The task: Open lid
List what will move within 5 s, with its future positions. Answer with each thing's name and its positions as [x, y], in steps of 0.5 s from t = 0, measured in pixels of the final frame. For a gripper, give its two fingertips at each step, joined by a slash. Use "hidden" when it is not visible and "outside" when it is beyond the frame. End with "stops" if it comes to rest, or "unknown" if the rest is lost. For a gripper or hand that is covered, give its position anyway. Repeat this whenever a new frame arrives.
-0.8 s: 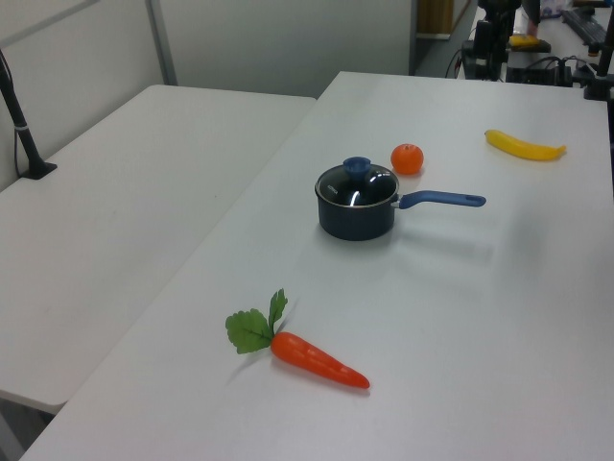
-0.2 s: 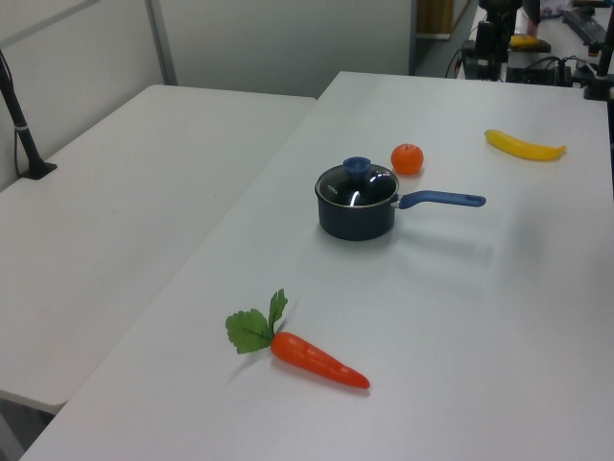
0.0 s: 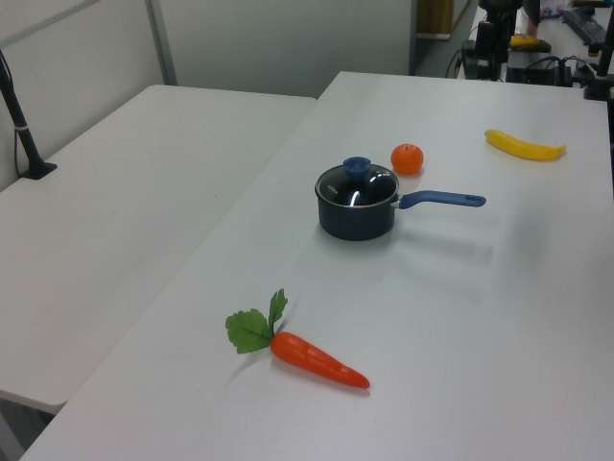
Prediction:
gripper: [498, 63]/[483, 78] [499, 70]/[484, 85] [498, 64]/[483, 79] [467, 78]/[444, 91] [418, 107]/[379, 112] [403, 145]/[360, 146] [382, 155]/[340, 152] [377, 160]/[336, 159] [374, 164]/[336, 163] [372, 168]/[340, 167] [369, 168]/[343, 168]

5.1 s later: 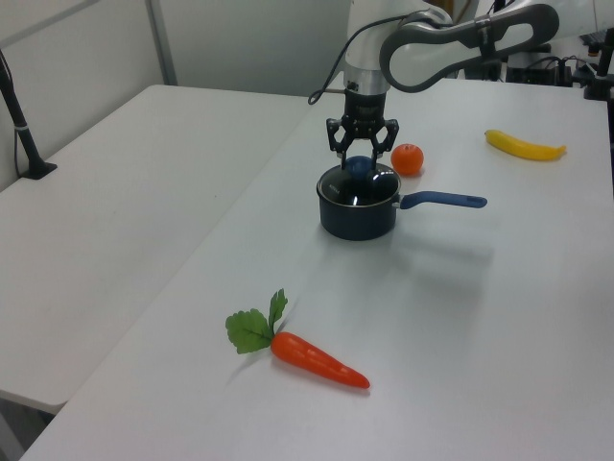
glass lid with blue knob: [359, 182] [375, 144] [430, 130] [466, 142] [471, 164] [470, 173] [470, 176] stops
gripper: [370, 168]/[344, 167] [388, 127]/[361, 126] [444, 114]/[419, 116] [475, 126]/[453, 130] [478, 148]/[458, 153] [478, 158]/[458, 163] [478, 160]/[458, 166] [480, 159]/[457, 166] [469, 136]/[439, 145] [471, 96]/[447, 112] unknown

